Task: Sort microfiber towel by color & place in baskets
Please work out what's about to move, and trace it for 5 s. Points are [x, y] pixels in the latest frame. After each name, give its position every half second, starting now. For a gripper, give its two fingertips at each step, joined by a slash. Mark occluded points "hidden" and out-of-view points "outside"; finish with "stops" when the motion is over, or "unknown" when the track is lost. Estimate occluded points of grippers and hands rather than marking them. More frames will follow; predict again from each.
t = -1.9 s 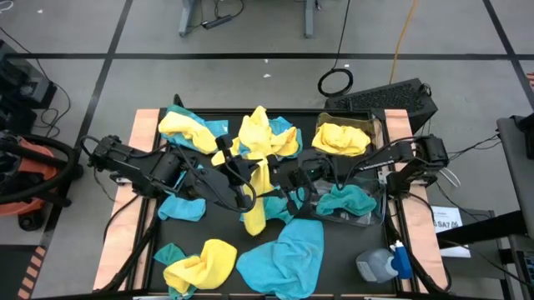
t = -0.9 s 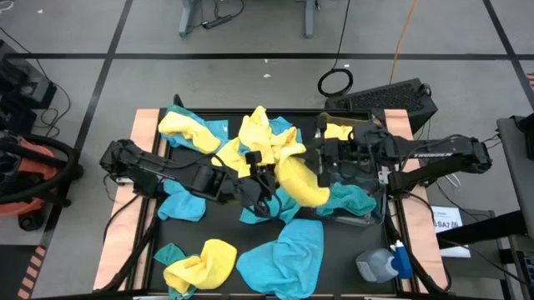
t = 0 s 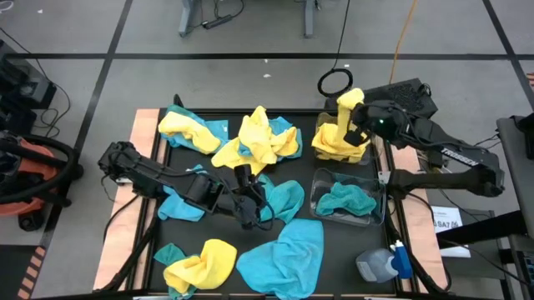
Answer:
yellow microfiber towel: [345, 123] [347, 131] [342, 139] [340, 142] stops
teal microfiber towel: [275, 201] [275, 201] [275, 201] [275, 201] [275, 201] [275, 201] [276, 202] [280, 204] [281, 205] [286, 190] [291, 185]
robot's left gripper: [266, 184]/[268, 202] [263, 194]/[265, 212] [263, 198]/[264, 216] [267, 201]/[268, 218] [273, 197]/[274, 214] [277, 195]/[279, 210] [276, 199]/[277, 212] [278, 207]/[278, 208] [281, 205]/[281, 206] [284, 189]/[284, 189] [294, 180]/[294, 181]
robot's right gripper: [351, 109]/[351, 109] [355, 118]/[355, 118] [352, 129]/[352, 129] [348, 142]/[348, 142] [348, 156]/[348, 155] [344, 161]/[345, 159] [345, 162]/[350, 152] [344, 148]/[350, 135] [339, 149]/[343, 136] [329, 161]/[329, 147] [316, 177]/[311, 161]

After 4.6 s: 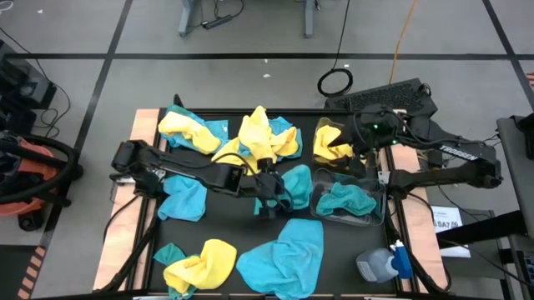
teal microfiber towel: [286, 188] [292, 185] [297, 182] [303, 179] [306, 180] [321, 180] [336, 185] [335, 191] stops
robot's left gripper: [285, 186]/[285, 187] [295, 179]/[295, 180] [301, 177]/[301, 178] [306, 179]/[306, 180] [307, 179]/[307, 186] [295, 175]/[296, 190] [280, 180]/[280, 195] [278, 190]/[277, 205] stops
robot's right gripper: [328, 163]/[327, 148] [314, 180]/[309, 164] [303, 183]/[299, 166] [299, 183]/[295, 166] [296, 181]/[295, 177] [322, 172]/[322, 171] [343, 174]/[343, 174] [334, 183]/[334, 183] [331, 189]/[332, 188] [330, 192]/[332, 183] [333, 192]/[335, 181]

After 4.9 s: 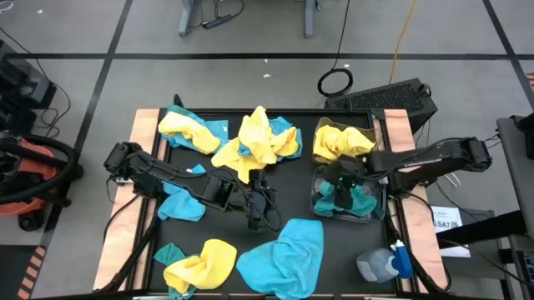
blue microfiber towel: [285, 261] [285, 261] [285, 261] [285, 261] [285, 261] [285, 261] [285, 261] [285, 261] [285, 260] [287, 258] [291, 241]
robot's left gripper: [276, 191]/[276, 206] [276, 191]/[276, 206] [276, 192]/[276, 207] [280, 197]/[279, 212] [281, 205]/[279, 220] [286, 226]/[281, 240] [290, 246]/[282, 261] [293, 255]/[285, 269] [291, 259]/[282, 275] [286, 255]/[284, 259] [288, 233]/[287, 233]
robot's right gripper: [332, 193]/[334, 182] [333, 190]/[335, 178] [331, 193]/[331, 191] [329, 199]/[329, 198] [329, 203]/[329, 195] [329, 203]/[327, 188] [327, 207]/[324, 191] [335, 214]/[330, 197] [343, 229]/[338, 212] [346, 235]/[340, 218] [337, 236]/[331, 218]

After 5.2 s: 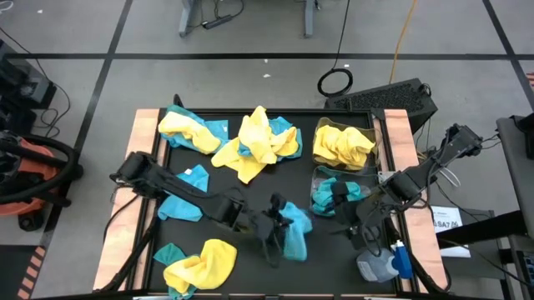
blue microfiber towel: [293, 231] [295, 225] [296, 219] [301, 210] [309, 203] [317, 196] [325, 187] [335, 182] [347, 181] [356, 184] [358, 192]
robot's left gripper: [293, 223]/[292, 223] [304, 208]/[304, 208] [307, 210]/[307, 210] [305, 197]/[304, 201] [299, 186]/[298, 199] [294, 187]/[293, 200] [290, 187]/[290, 201] [290, 193]/[288, 207] stops
robot's right gripper: [329, 233]/[322, 215] [307, 225]/[303, 206] [294, 222]/[292, 208] [297, 212]/[297, 211] [312, 198]/[312, 198] [322, 190]/[322, 190] [332, 178]/[332, 178] [343, 171]/[343, 171] [354, 169]/[354, 169] [368, 177]/[368, 177] [367, 188]/[367, 188]

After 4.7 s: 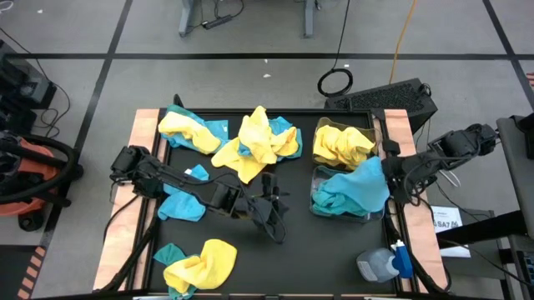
blue microfiber towel: [360, 187] [356, 196] [356, 196] [355, 196] [355, 196] [354, 197] [352, 201] stops
robot's left gripper: [290, 194]/[289, 208] [291, 197]/[289, 211] [290, 197]/[289, 211] [289, 198]/[288, 212] [291, 193]/[290, 207] [296, 193]/[292, 207] [296, 187]/[293, 200] [298, 180]/[299, 194] [295, 182]/[297, 195] stops
robot's right gripper: [371, 179]/[371, 179] [363, 197]/[363, 197] [364, 202]/[364, 202] [356, 198]/[356, 198] [359, 197]/[359, 197] [358, 204]/[358, 204] [357, 211]/[359, 208] [355, 212]/[359, 206] [354, 204]/[359, 197] [359, 206]/[363, 199] [353, 204]/[355, 200]

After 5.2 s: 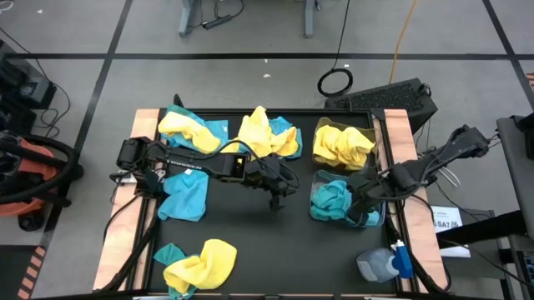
yellow microfiber towel: [258, 135] [258, 135] [258, 135] [258, 135] [258, 135] [258, 136] [258, 136] [256, 132] [261, 125] [272, 130] [279, 137]
robot's left gripper: [292, 179]/[294, 191] [291, 179]/[294, 192] [288, 170]/[291, 183] [252, 131]/[257, 143] [248, 129]/[252, 141] [256, 136]/[259, 146] [259, 139]/[259, 140] [256, 127]/[256, 127] [255, 113]/[255, 113] [271, 119]/[271, 119] [276, 135]/[276, 135]
robot's right gripper: [353, 204]/[353, 203] [350, 210]/[350, 209] [349, 213]/[350, 211] [342, 202]/[344, 194] [332, 177]/[336, 162] [330, 178]/[333, 163] [331, 179]/[334, 164] [331, 179]/[334, 164] [332, 178]/[335, 164] [330, 167]/[336, 153] [323, 157]/[330, 140]

